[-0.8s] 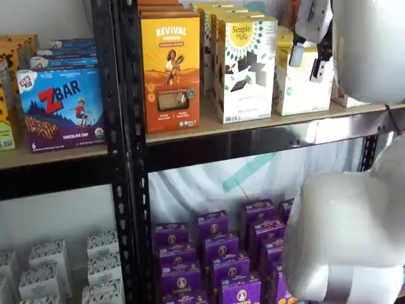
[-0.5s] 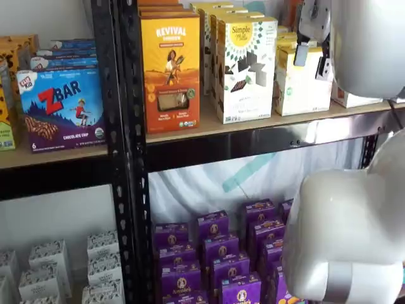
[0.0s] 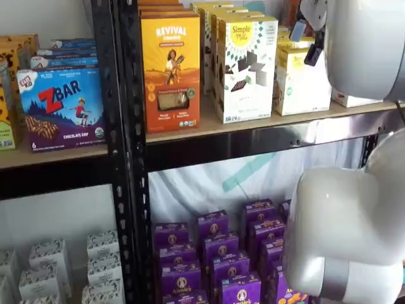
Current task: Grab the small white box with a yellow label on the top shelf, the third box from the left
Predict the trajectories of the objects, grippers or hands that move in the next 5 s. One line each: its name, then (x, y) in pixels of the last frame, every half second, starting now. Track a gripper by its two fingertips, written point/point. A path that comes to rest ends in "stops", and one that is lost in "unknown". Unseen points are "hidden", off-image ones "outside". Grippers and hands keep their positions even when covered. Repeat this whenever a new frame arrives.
small white box with yellow label: (304, 81) (304, 81) (304, 81) (304, 81) (304, 81) (304, 81) (305, 81) (305, 81) (308, 83) (313, 86) (318, 90)
robot gripper: (294, 41)/(309, 65) (291, 46)/(306, 70) (288, 47)/(303, 69) (289, 48)/(304, 70) (294, 51)/(309, 74) (296, 54)/(310, 76) (296, 57)/(308, 76) (297, 59)/(305, 76) (299, 61)/(306, 76) (303, 63)/(310, 78) (307, 64)/(315, 79)

